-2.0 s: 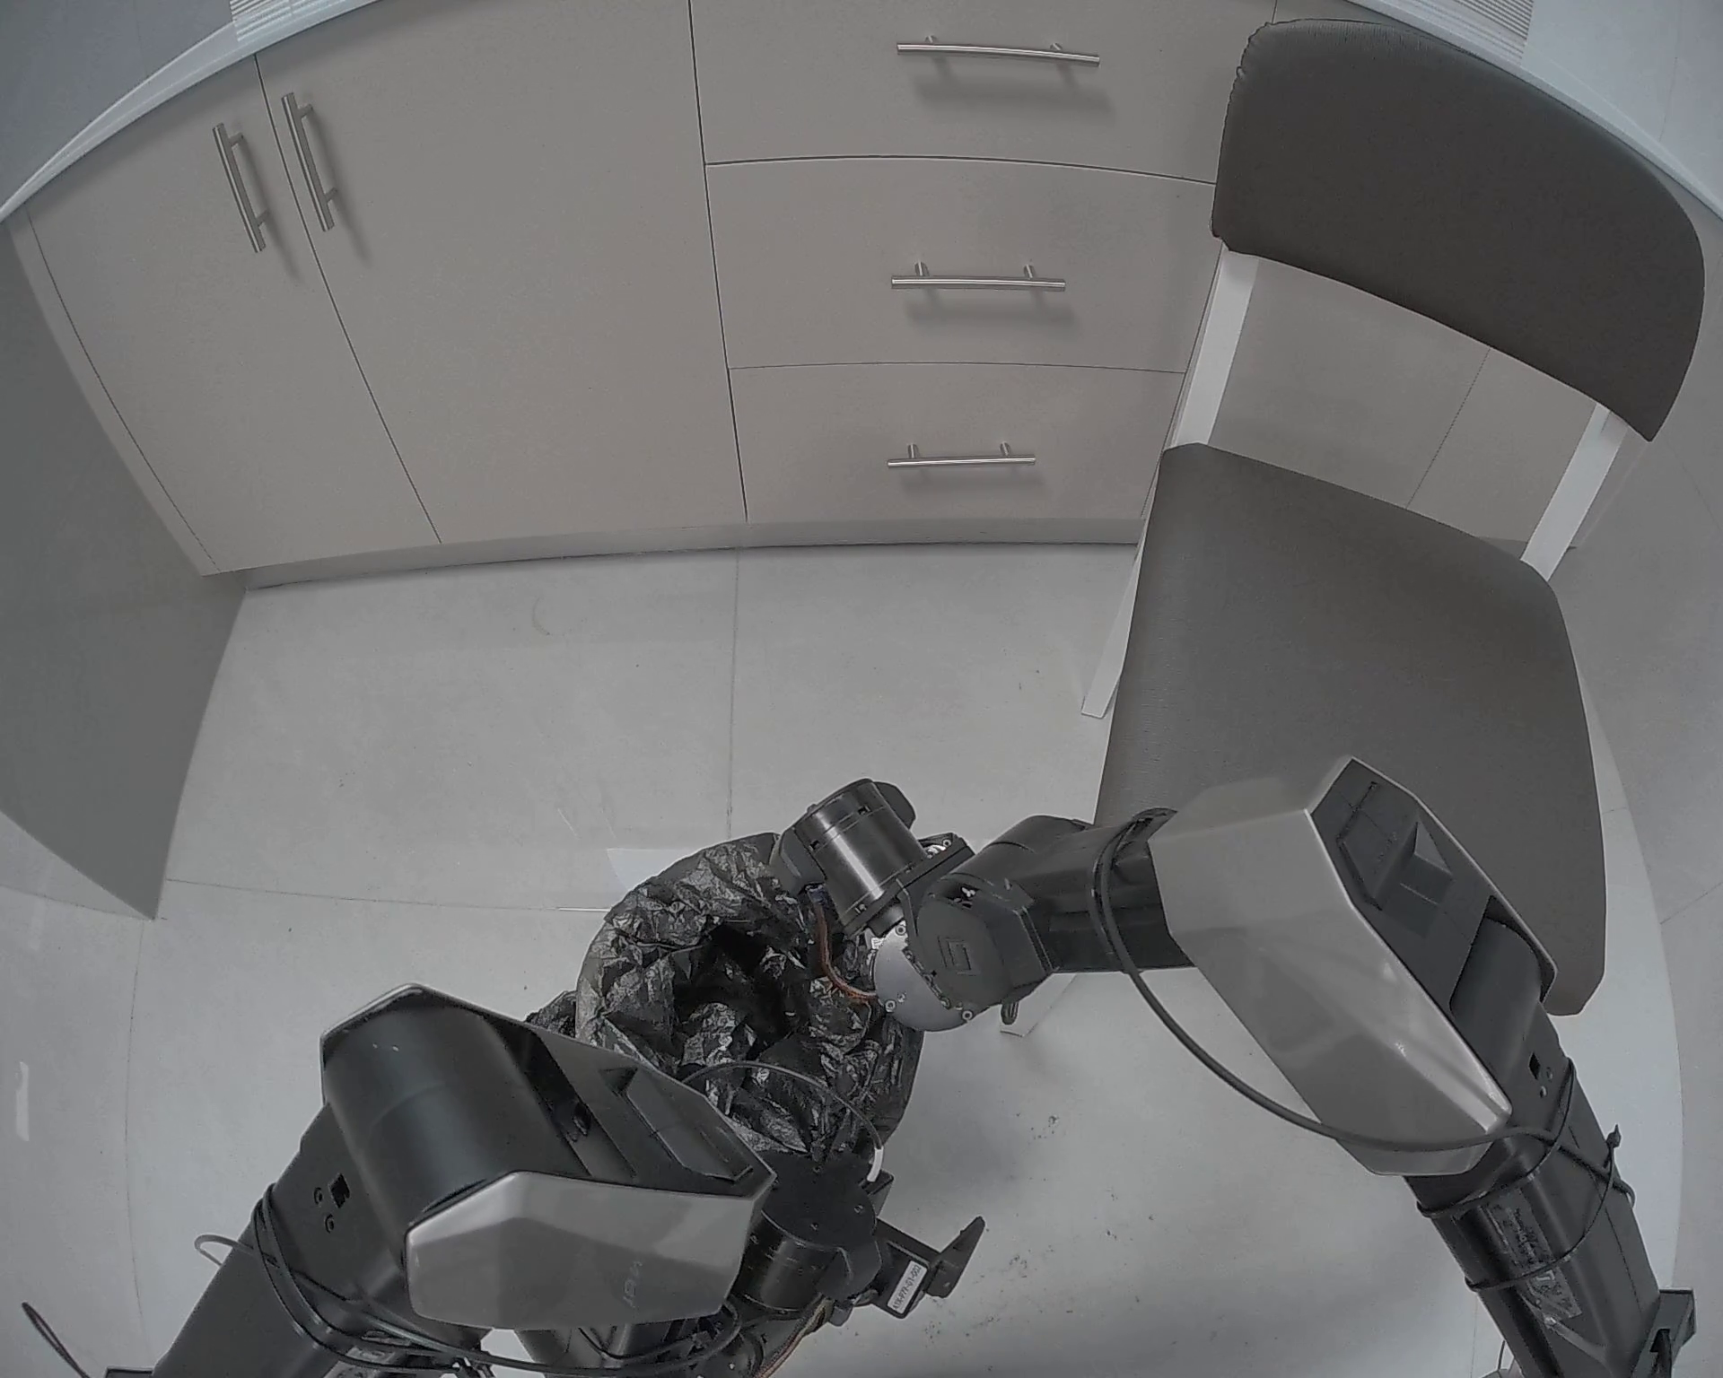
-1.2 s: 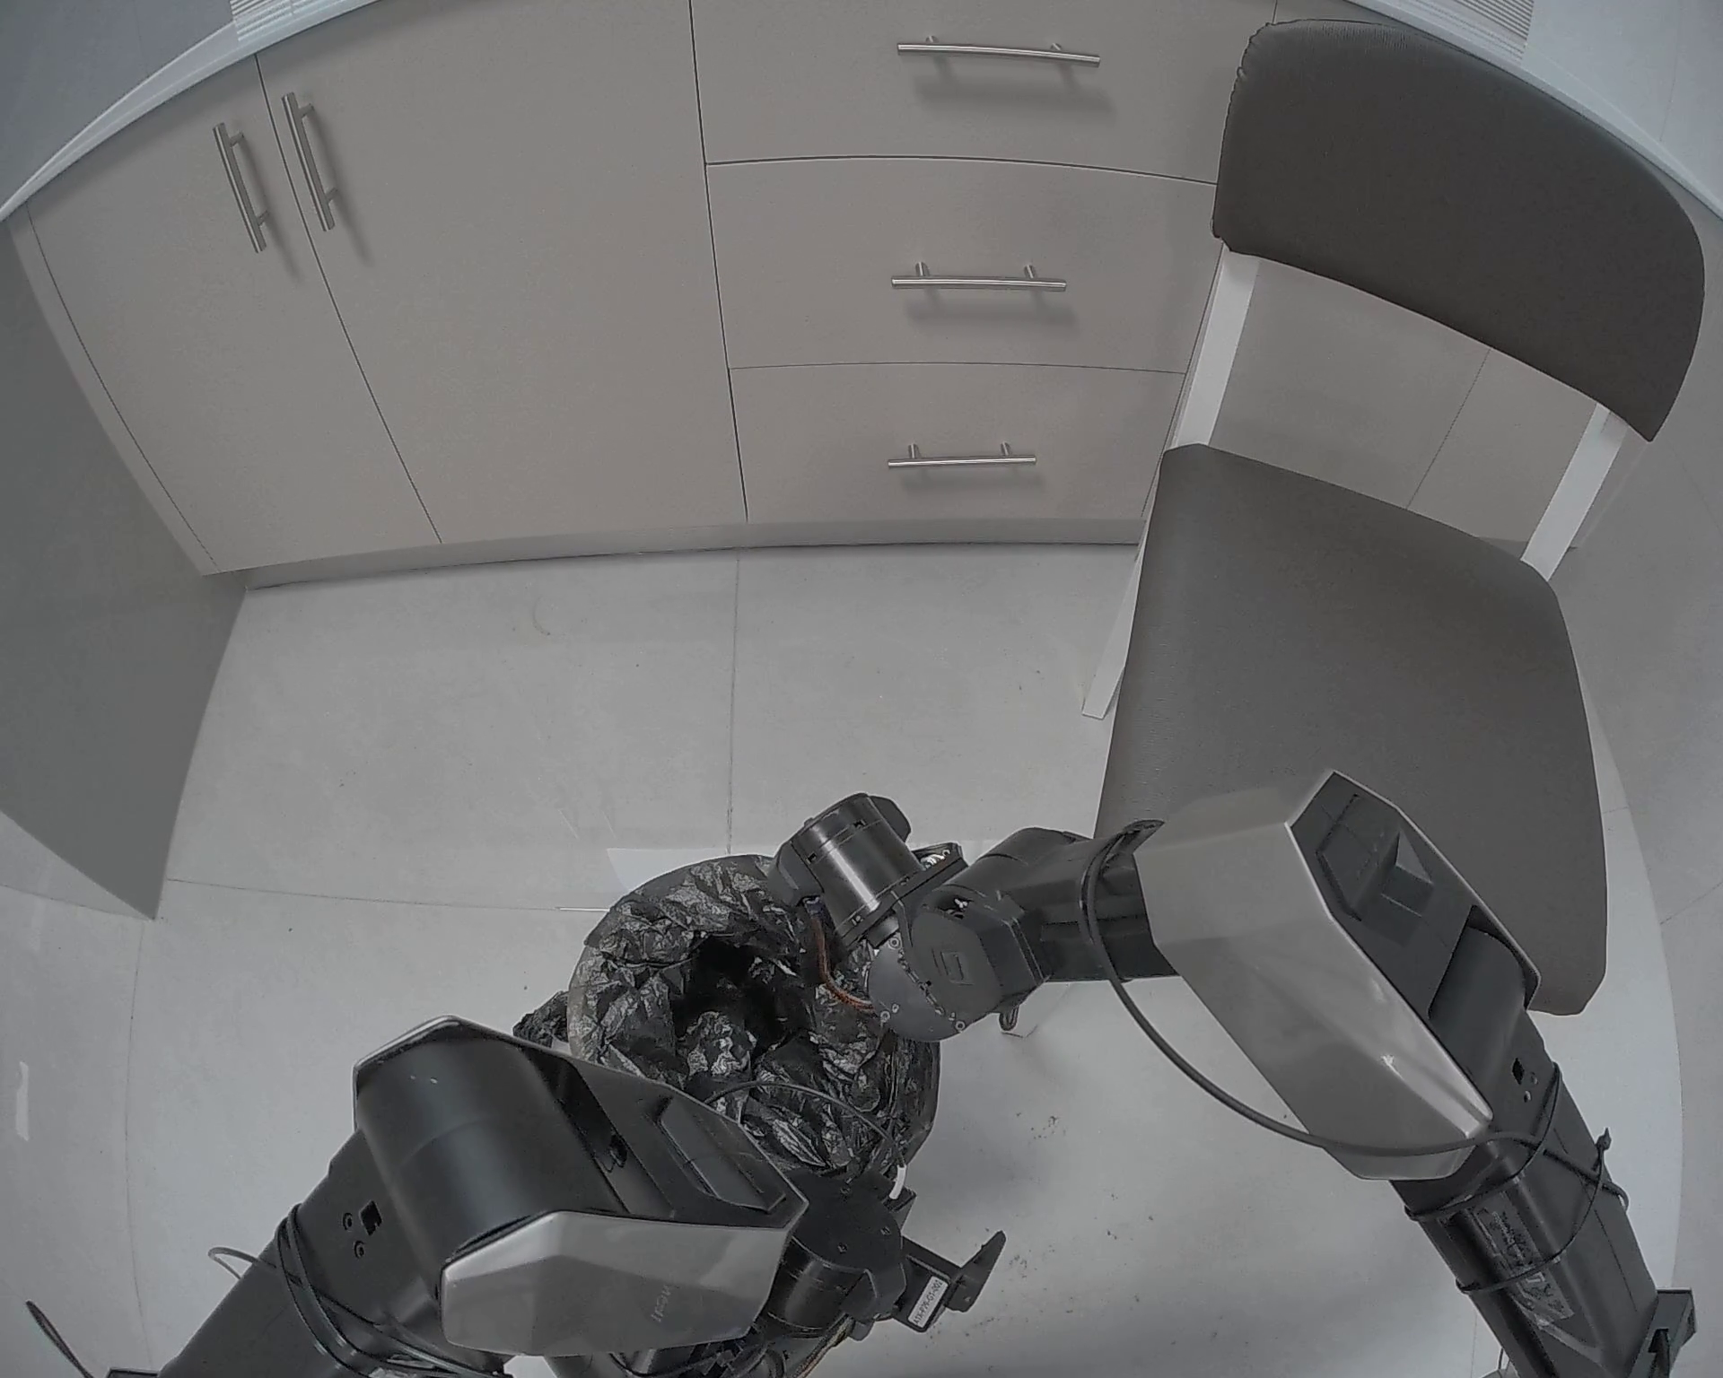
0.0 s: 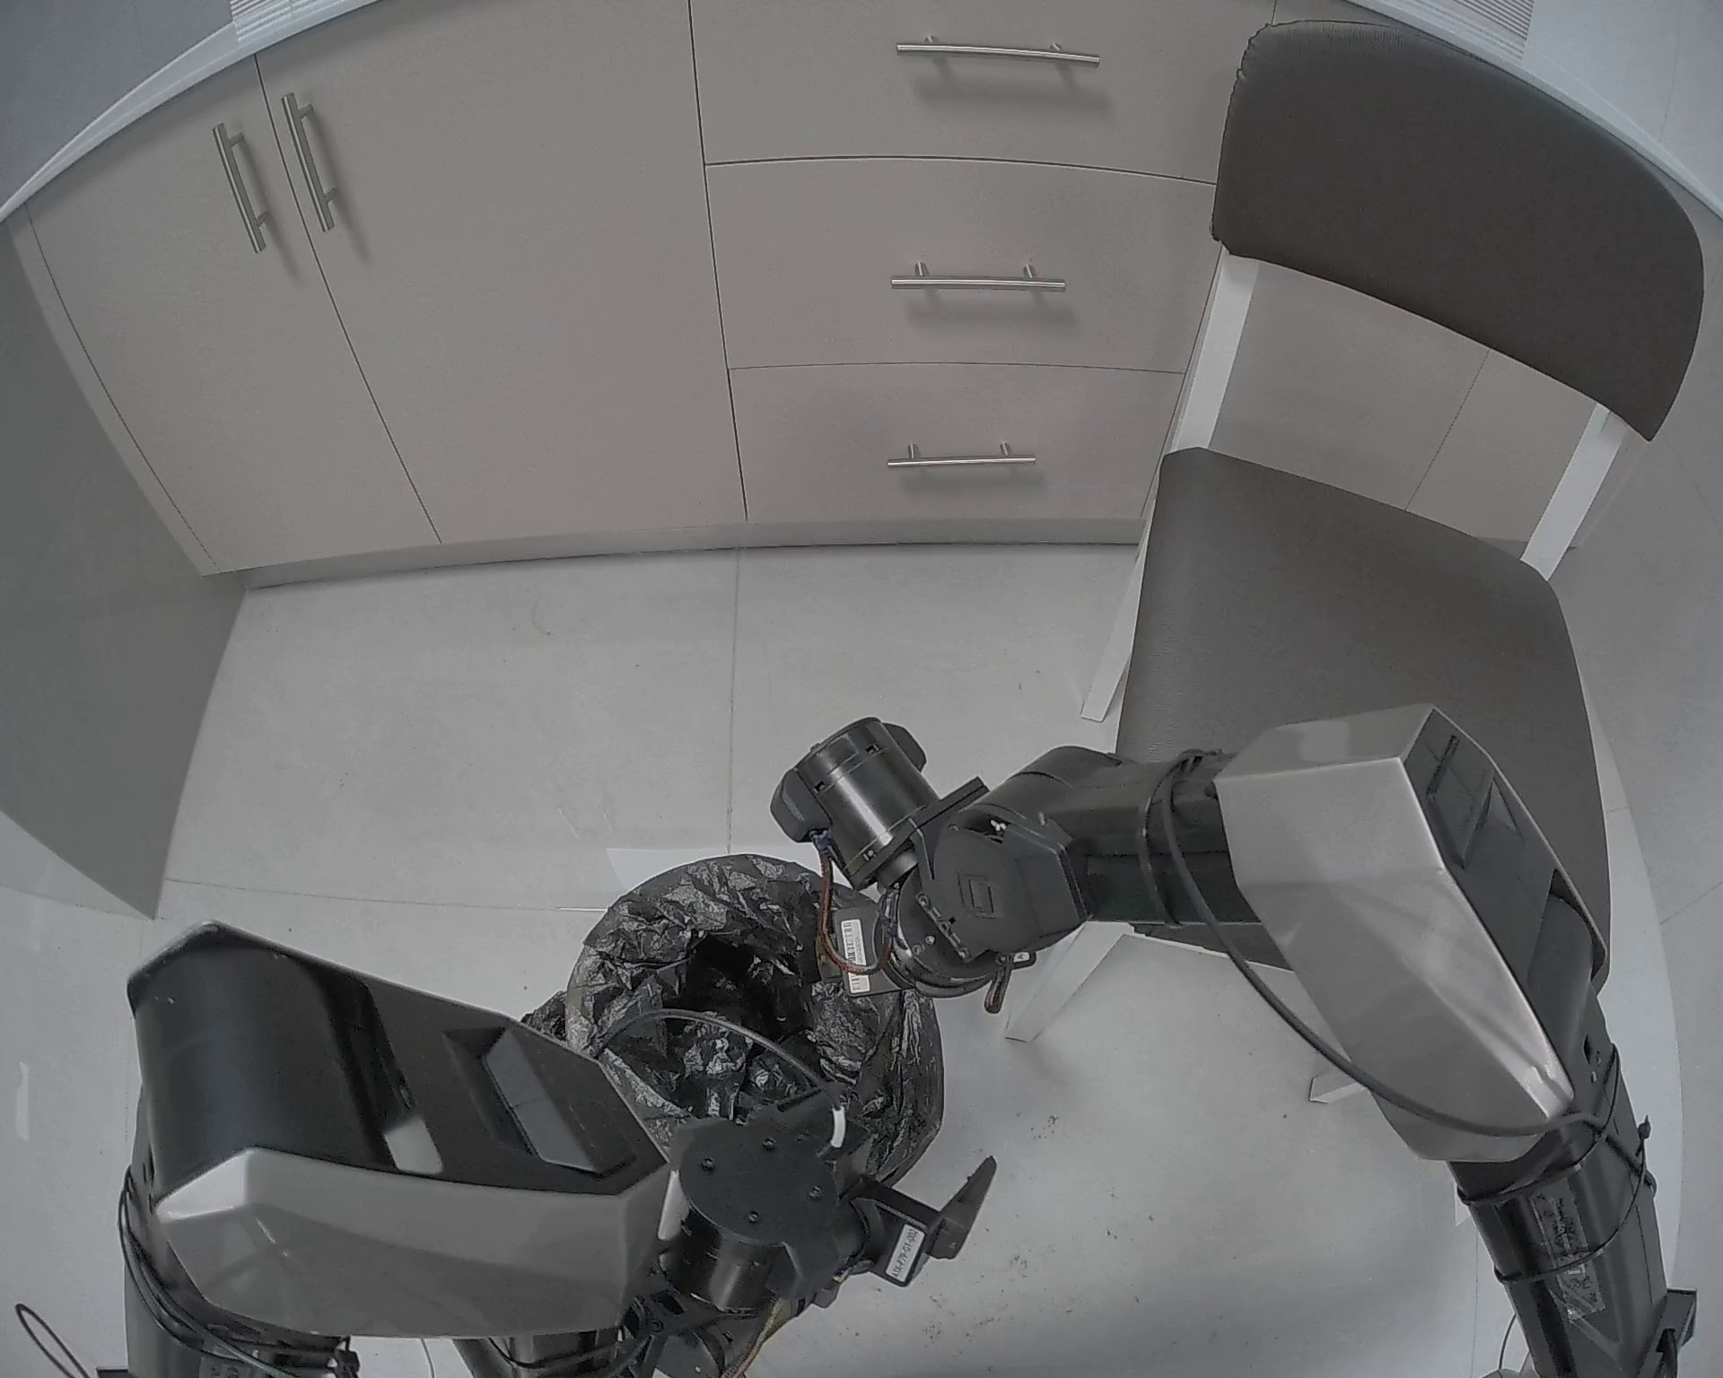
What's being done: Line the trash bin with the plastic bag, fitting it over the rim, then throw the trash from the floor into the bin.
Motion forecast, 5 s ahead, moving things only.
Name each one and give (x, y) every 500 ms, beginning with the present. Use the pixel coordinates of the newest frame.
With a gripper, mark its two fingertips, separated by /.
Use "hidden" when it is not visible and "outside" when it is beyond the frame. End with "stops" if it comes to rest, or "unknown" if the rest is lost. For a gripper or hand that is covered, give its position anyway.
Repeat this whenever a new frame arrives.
round trash bin: (759, 1031) (761, 1033) (773, 1036) (762, 1036) (757, 1036) (757, 1037) (758, 1038) (759, 1039) (785, 1039) (807, 1037) (830, 1036)
black plastic bin liner: (754, 1025) (758, 1028) (770, 1031) (759, 1031) (754, 1031) (755, 1032) (756, 1033) (757, 1033) (782, 1033) (804, 1029) (829, 1030)
crumpled black plastic scrap: (582, 1012) (584, 1012) (592, 1009) hidden hidden hidden hidden hidden hidden (619, 988) (619, 988)
robot's left gripper: (841, 1097)/(986, 1167) (783, 1090)/(929, 1155) (777, 1086)/(922, 1149) (779, 1090)/(922, 1152) (775, 1091)/(916, 1151) (771, 1086)/(914, 1142) (772, 1079)/(916, 1135) (683, 1007)/(820, 1046) (595, 940)/(718, 958) (555, 925)/(676, 939) (485, 895)/(600, 911)
robot's right gripper: (848, 958)/(990, 934) (874, 1018)/(1011, 997) (904, 1027)/(1041, 1006) (904, 1023)/(1042, 1003) (917, 1037)/(1051, 1016) (922, 1038)/(1054, 1019) (872, 994)/(1016, 975) (849, 1026)/(981, 1001) (904, 1016)/(1032, 993) (929, 993)/(1057, 971) (943, 975)/(1073, 953)

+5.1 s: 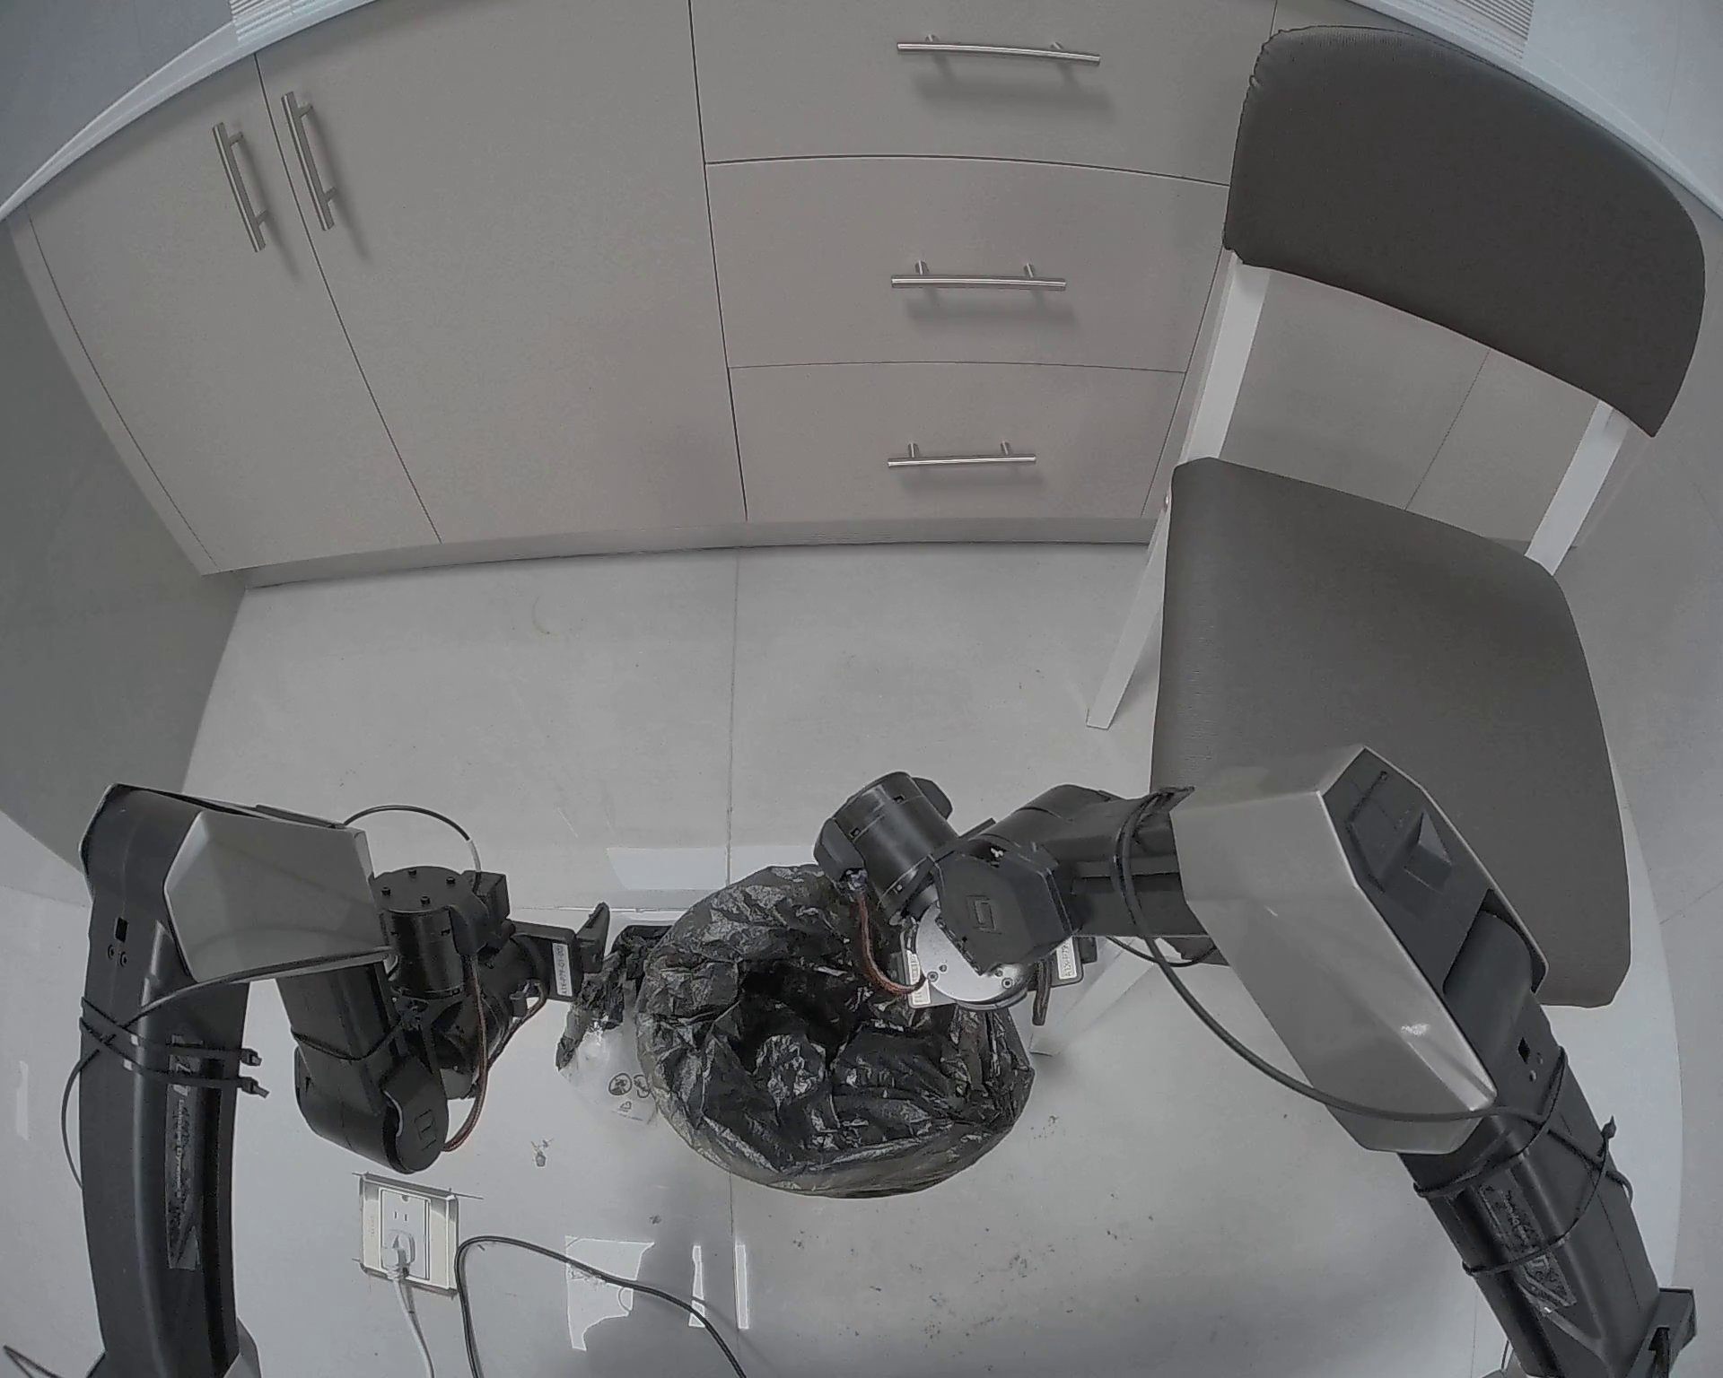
crumpled black plastic scrap: (619, 988) (619, 988) (619, 988) (615, 1000) (597, 1056) (594, 1086) (547, 1076) (472, 1038) (434, 1009) (489, 994) (683, 859)
white printed plastic wrapper: (616, 1071) (616, 1071) (616, 1071) (612, 1081) (594, 1127) (587, 1151) (533, 1137) (446, 1100) (375, 1098) (365, 1144) (540, 1084)
robot's left gripper: (488, 895)/(602, 910) (520, 903)/(631, 923) (536, 842)/(641, 862) (535, 788)/(633, 791) (544, 1040)/(635, 1036) (552, 1061)/(637, 1053) (580, 1115)/(587, 1115) (500, 1052)/(508, 1052) (381, 1022)/(391, 1023) (483, 990)/(498, 984) (703, 934)/(722, 926)
robot's right gripper: (932, 968)/(1063, 946) (845, 934)/(993, 913) (835, 795)/(1003, 797) (865, 717)/(1040, 733) (896, 690)/(1065, 716) (914, 687)/(1081, 714) (917, 687)/(1083, 713) (915, 660)/(1080, 690) (938, 681)/(1107, 709) (1011, 656)/(1185, 706) (1077, 575)/(1237, 654)

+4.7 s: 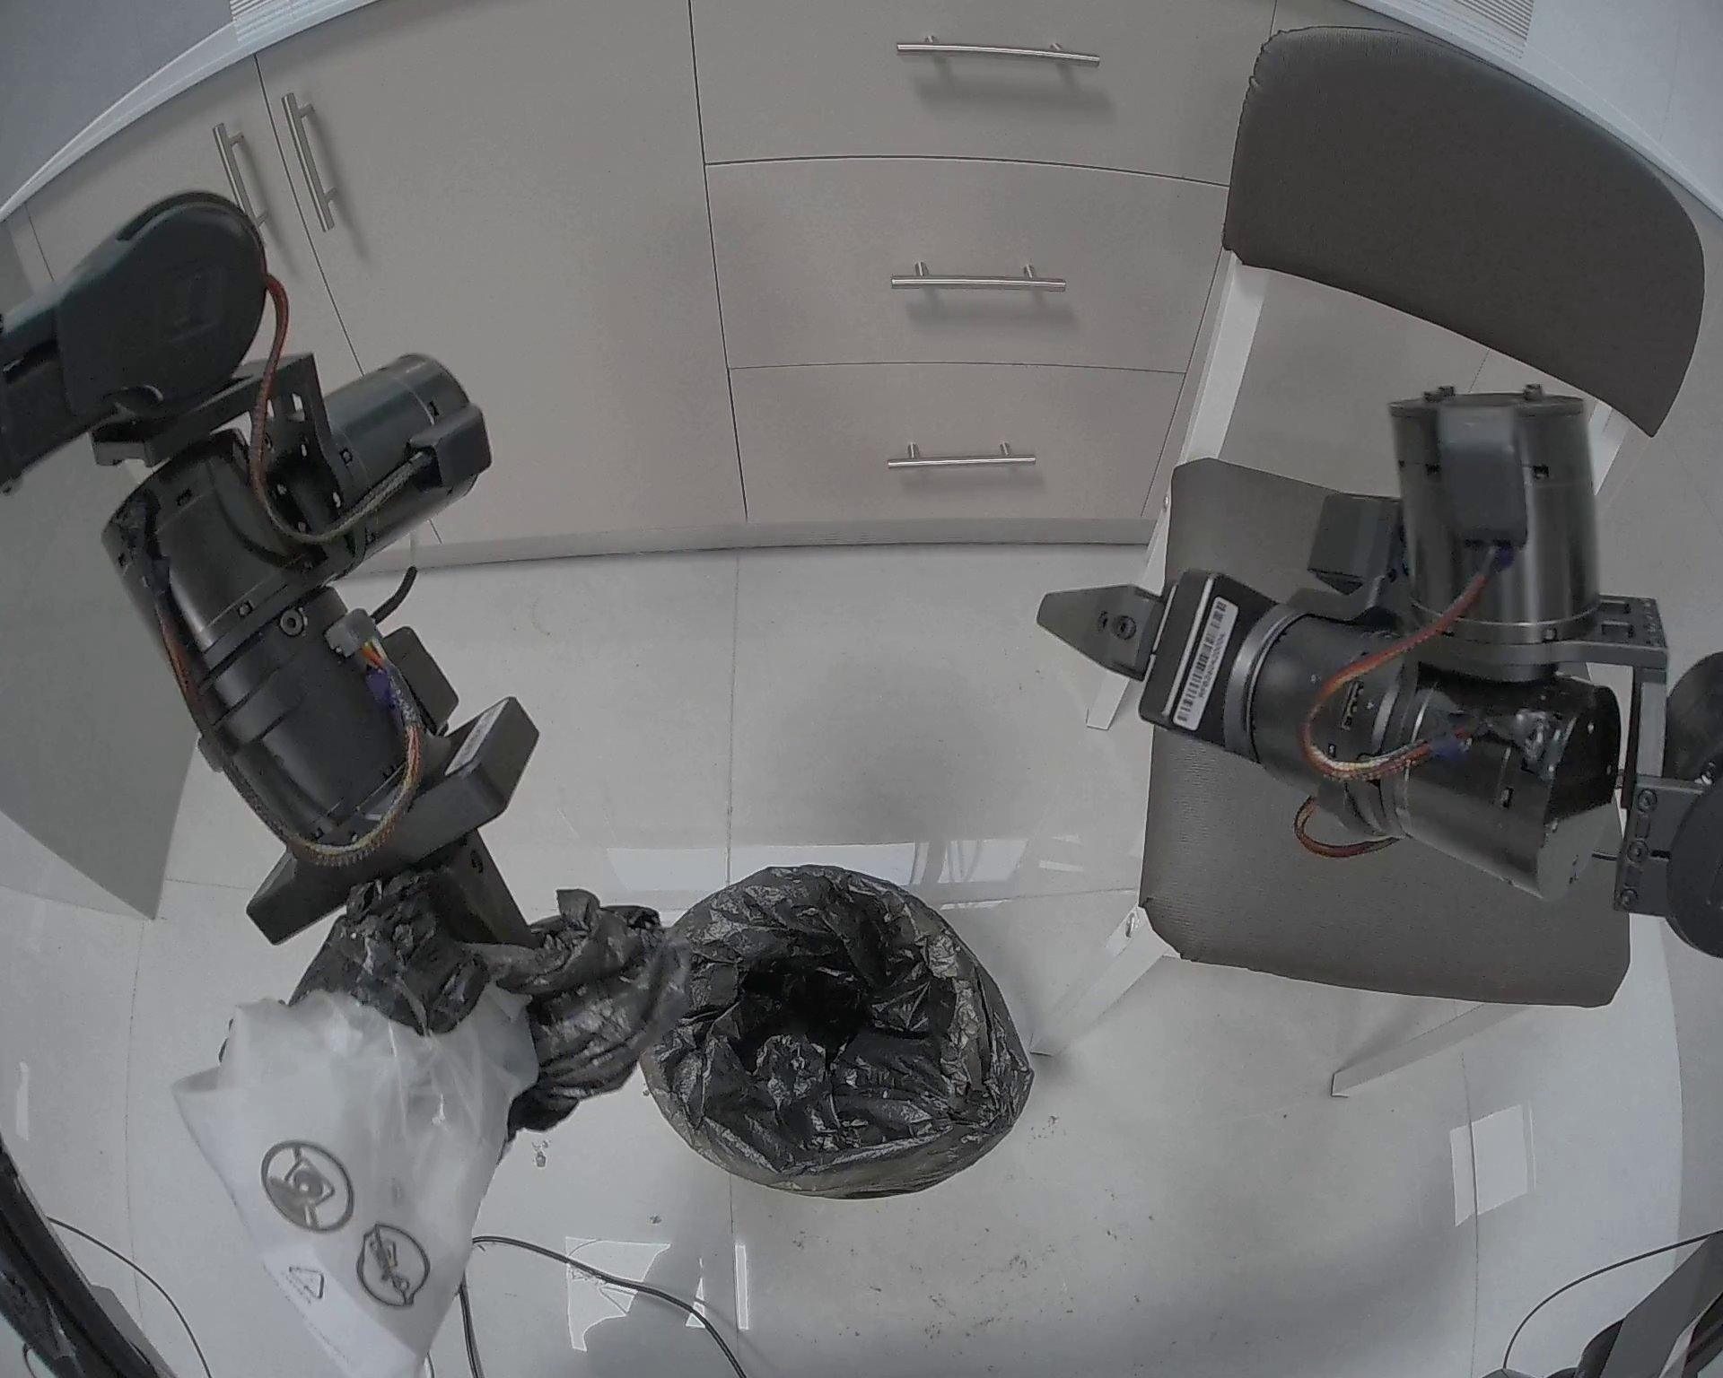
crumpled black plastic scrap: (512, 988) (775, 809) (907, 805) (866, 899) (837, 887) (860, 885) (861, 957) (829, 1026) stops
white printed plastic wrapper: (361, 1163) (647, 1044) (824, 1004) (786, 1051) (768, 1020) (796, 1010) (818, 1032) (850, 1037) stops
robot's left gripper: (535, 1019)/(552, 1012) (841, 738)/(859, 729) (946, 770)/(962, 768) (843, 896)/(857, 898) (834, 852)/(848, 853) (855, 855)/(868, 856) (817, 861)/(901, 868) (785, 862)/(940, 874) (855, 875)/(863, 875) (823, 843)/(830, 844) (834, 831)/(840, 831)
robot's right gripper: (1055, 600)/(1220, 670) (1085, 573)/(1245, 653) (1092, 575)/(1250, 655) (1093, 584)/(1250, 663) (1087, 590)/(1245, 667) (1087, 594)/(1245, 669) (1088, 597)/(1246, 672) (1091, 595)/(1248, 671) (1085, 603)/(1243, 677) stops

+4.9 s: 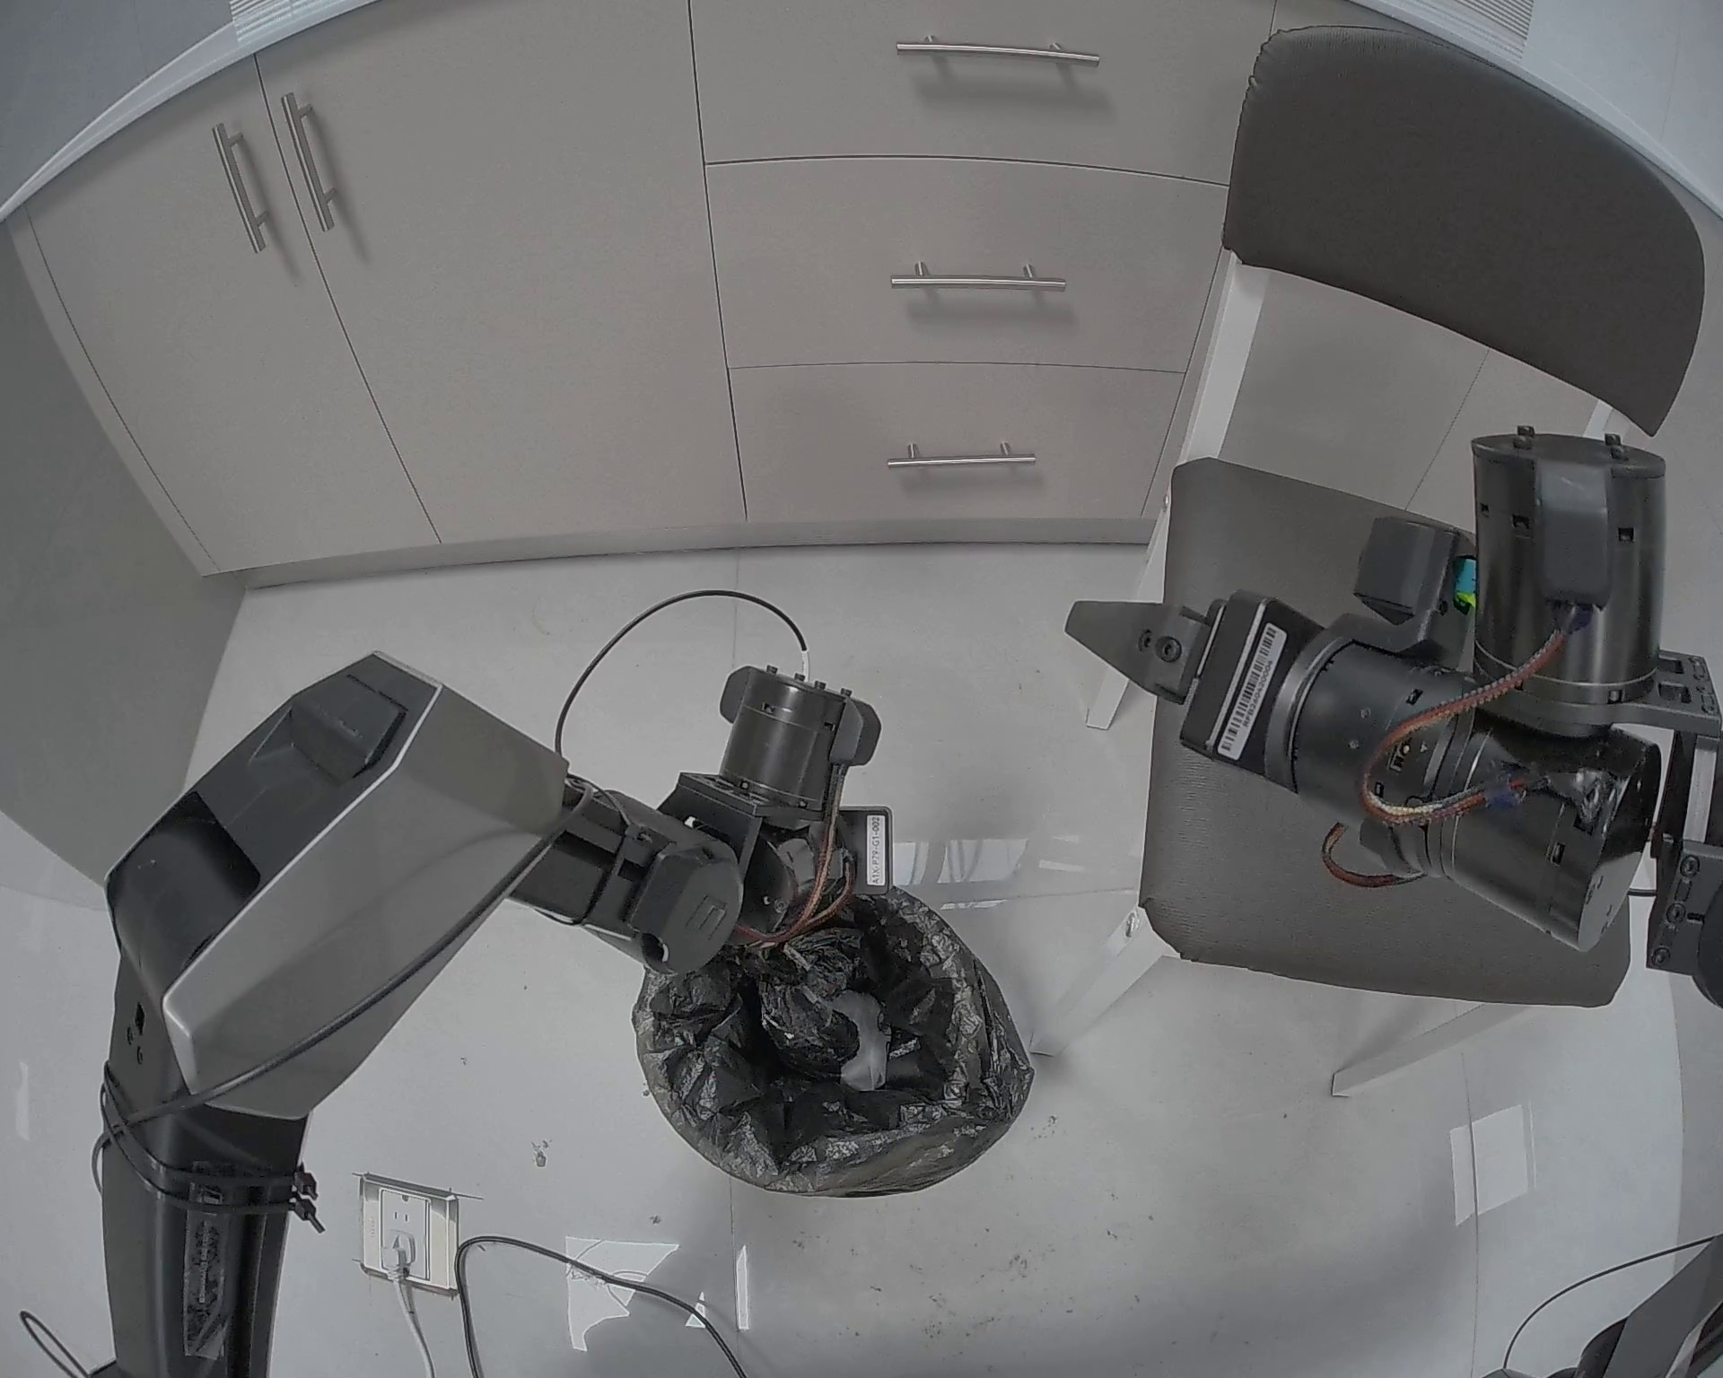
round trash bin: (835, 1036) (835, 1033) (835, 1029) (833, 1028) (832, 1028) (831, 1028) (830, 1027) (837, 1022) (829, 1043) (801, 1098) (779, 1148)
black plastic bin liner: (835, 1031) (835, 1027) (835, 1024) (832, 1023) (829, 1023) (828, 1023) (828, 1022) (836, 1017) (829, 1037) (800, 1093) (777, 1145)
crumpled black plastic scrap: (821, 1028) (821, 1025) (821, 1021) (818, 1021) (816, 1023) (813, 1025) (810, 1030) (808, 1040) (798, 1067) (772, 1122) (750, 1172)
robot's left gripper: (830, 835)/(836, 835) (836, 870)/(841, 870) (825, 898)/(831, 898) (834, 902)/(840, 902) (845, 921)/(850, 921) (854, 924)/(859, 923) (840, 949)/(845, 949) (799, 968)/(804, 967) (781, 1086)/(786, 1085) (749, 1177)/(754, 1177) (722, 1234)/(727, 1234)
robot's right gripper: (1082, 611)/(1241, 682) (1070, 625)/(1230, 692) (1061, 615)/(1221, 685) (1051, 635)/(1211, 700) (1050, 618)/(1206, 688) stops

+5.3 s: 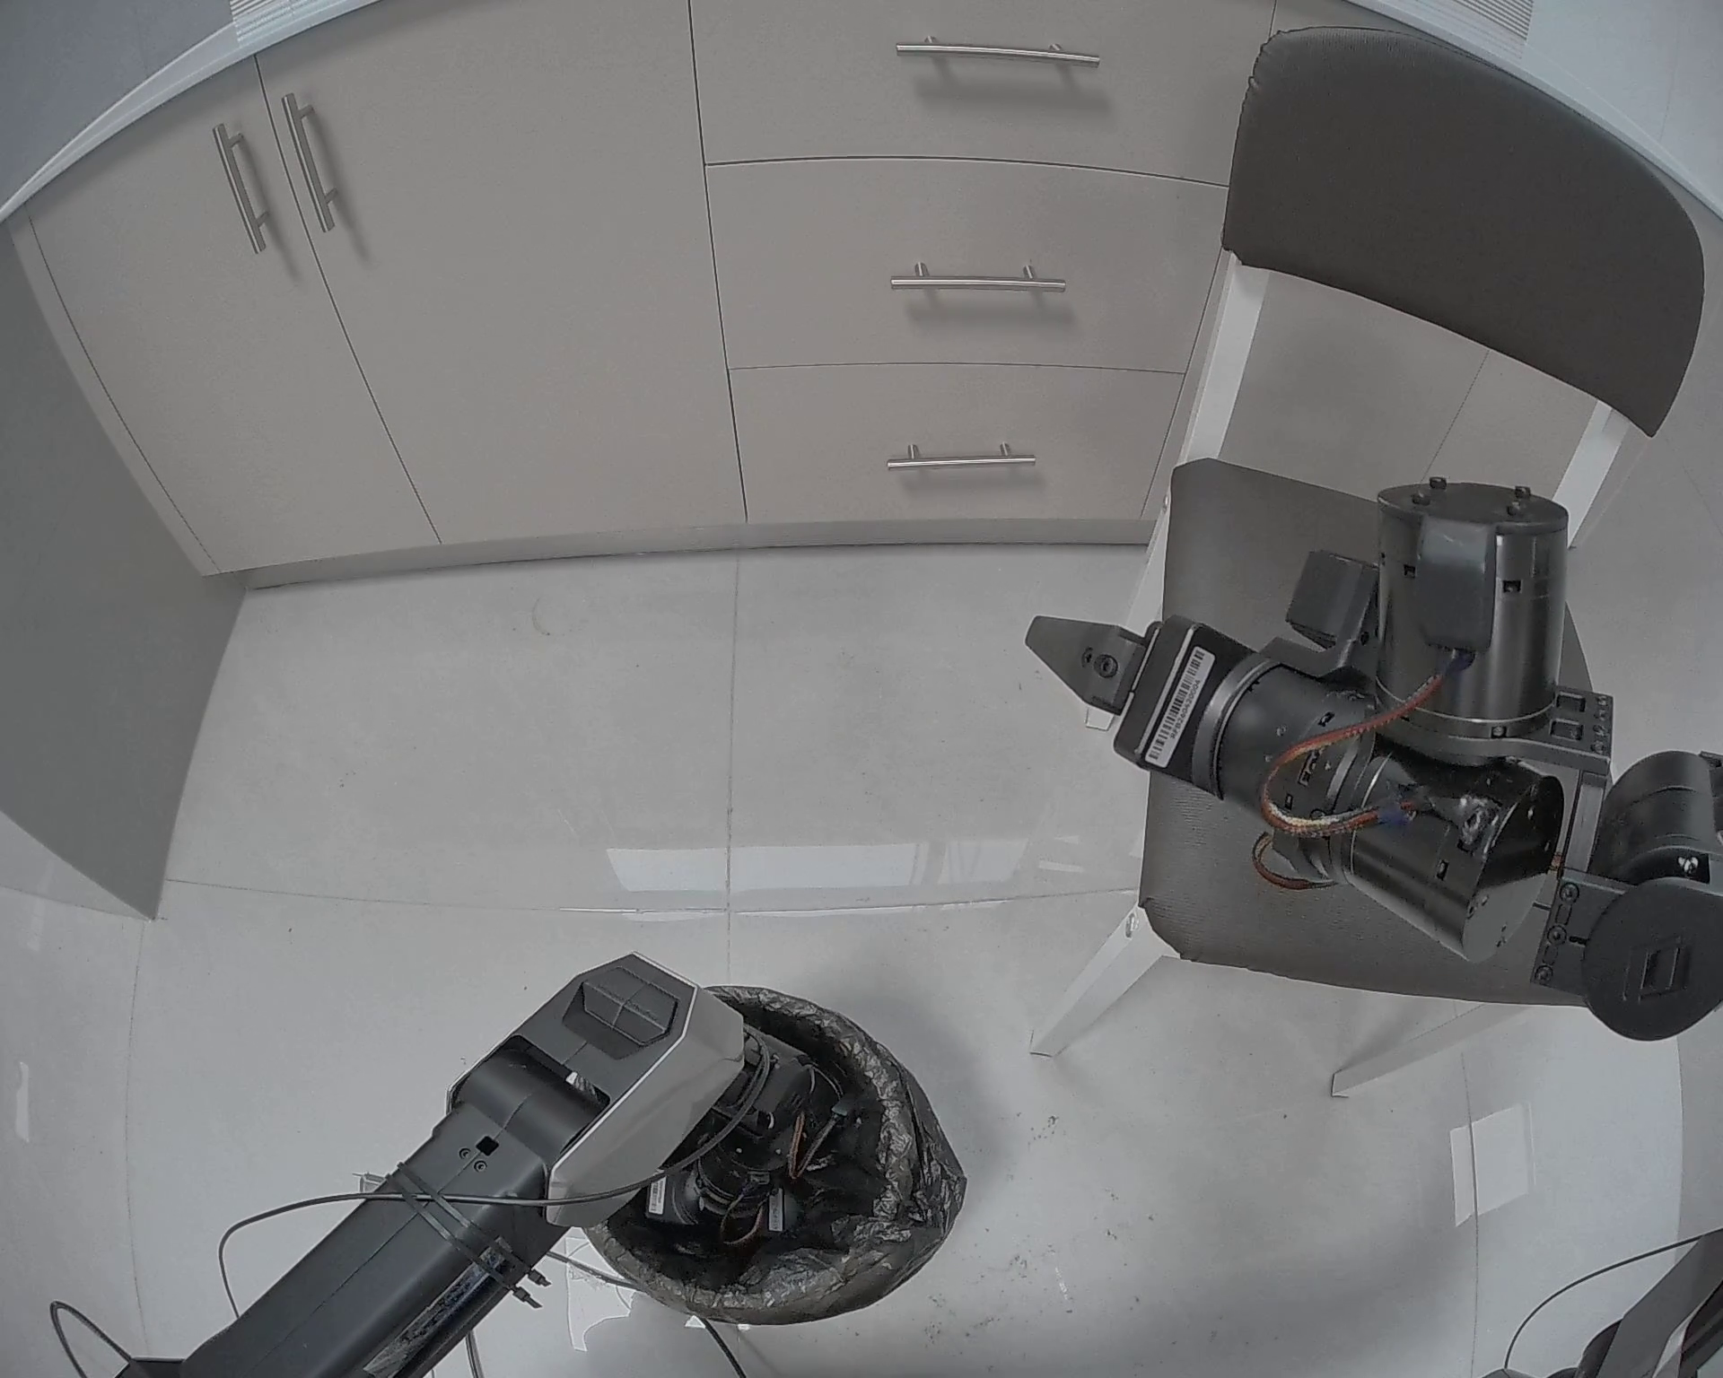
round trash bin: (773, 1157) (786, 1133) (789, 1125) (762, 1156) (744, 1157) stops
black plastic bin liner: (773, 1155) (786, 1128) (789, 1120) (760, 1153) (741, 1155) stops
robot's left gripper: (694, 1241)/(699, 1242) (701, 1203)/(705, 1204) (705, 1190)/(709, 1191) (706, 1167)/(711, 1168) (703, 1139)/(708, 1140) (696, 1109)/(702, 1110) (659, 1048)/(666, 1051) (441, 928)/(450, 932) outside outside outside
robot's right gripper: (1042, 624)/(1196, 692) (1044, 619)/(1198, 688) (1048, 618)/(1201, 687) (1047, 620)/(1200, 688) (1043, 626)/(1196, 693) (1035, 638)/(1191, 697) (1035, 647)/(1195, 695) (1050, 641)/(1210, 686) (1069, 629)/(1227, 676) (1101, 605)/(1256, 657) (1448, 467)/(1560, 529)

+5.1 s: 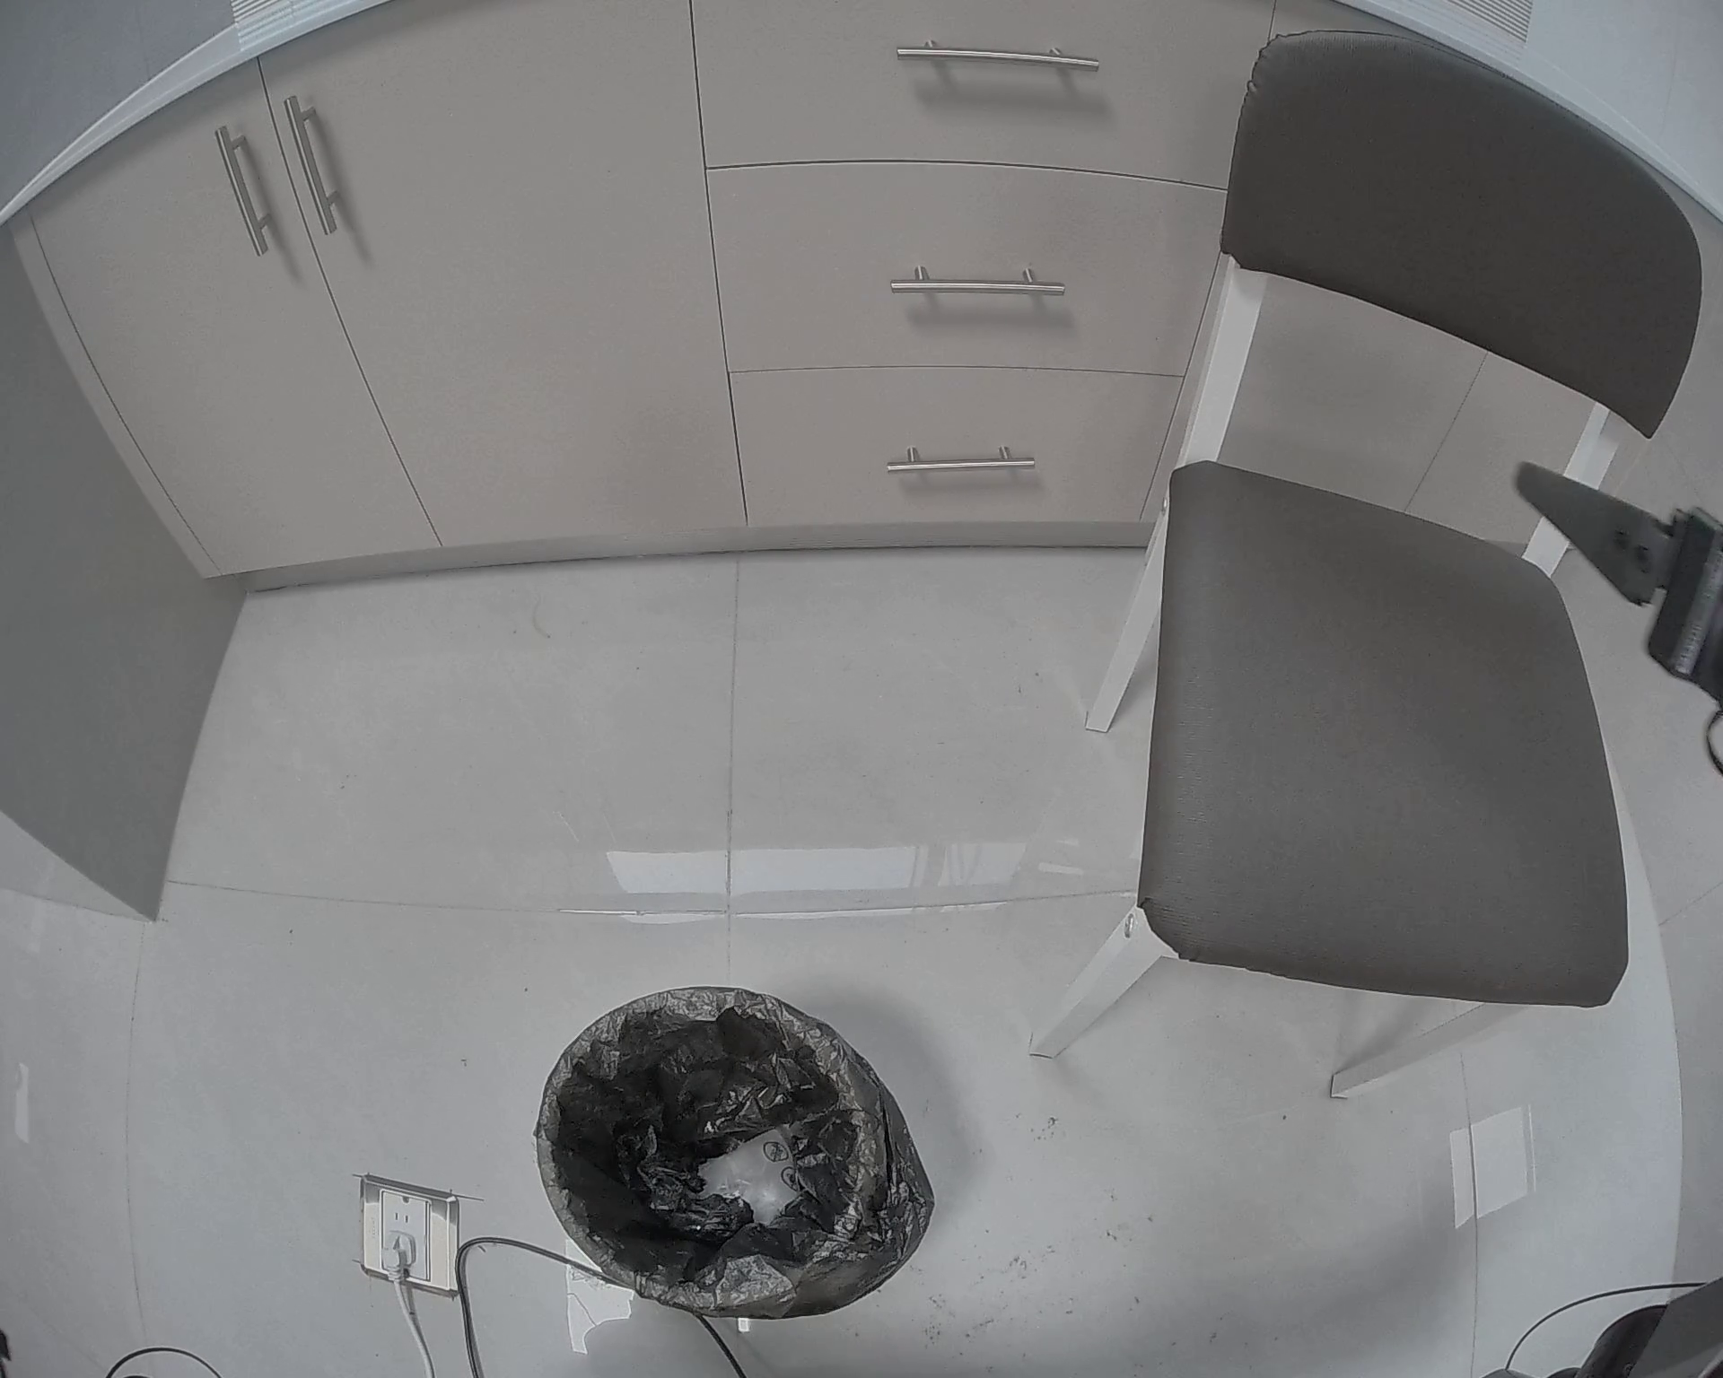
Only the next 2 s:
robot's left gripper: outside (79, 1159)/(84, 1162) (128, 1185)/(133, 1188) stops
robot's right gripper: (1546, 470)/(1642, 530) outside outside outside (1721, 1170)/outside

